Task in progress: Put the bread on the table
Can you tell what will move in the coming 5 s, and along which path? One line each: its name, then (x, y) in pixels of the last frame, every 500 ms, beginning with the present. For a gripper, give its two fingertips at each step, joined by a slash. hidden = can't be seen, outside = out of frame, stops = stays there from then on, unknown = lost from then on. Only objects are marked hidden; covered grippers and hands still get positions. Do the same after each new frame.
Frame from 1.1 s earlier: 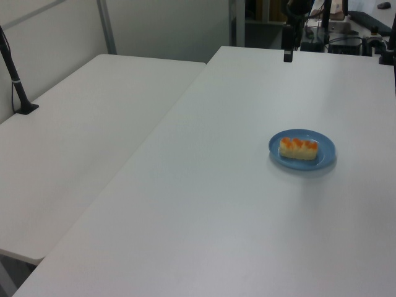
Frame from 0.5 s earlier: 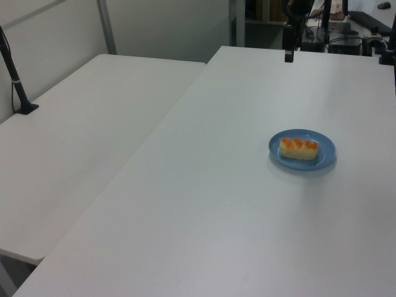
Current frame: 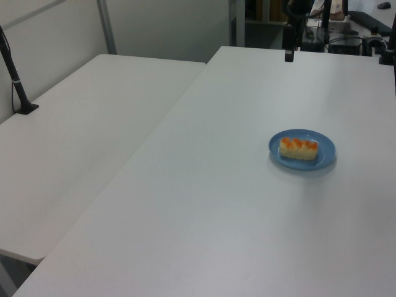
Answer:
small bread loaf: (298, 149) (298, 149) (298, 149) (298, 149) (298, 149) (298, 149) (299, 140) (295, 114) (314, 92) (319, 96) (318, 102)
gripper: (297, 47)/(289, 61) (309, 55)/(303, 69) (317, 91)/(315, 106) (309, 125)/(306, 141) (303, 138)/(300, 154) (301, 147)/(300, 156) (302, 140)/(301, 147) (297, 113)/(296, 119) (318, 91)/(317, 96) (321, 96)/(320, 102) (320, 93)/(318, 106)

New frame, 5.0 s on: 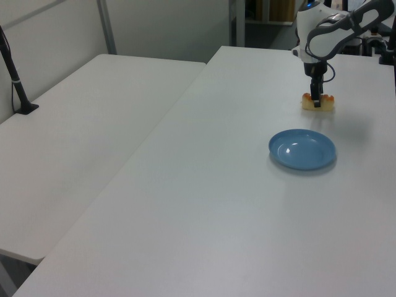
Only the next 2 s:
gripper: (320, 94)/(318, 106) (302, 80)/(298, 93) (286, 78)/(281, 95) (302, 50)/(296, 64) (305, 44)/(297, 57)

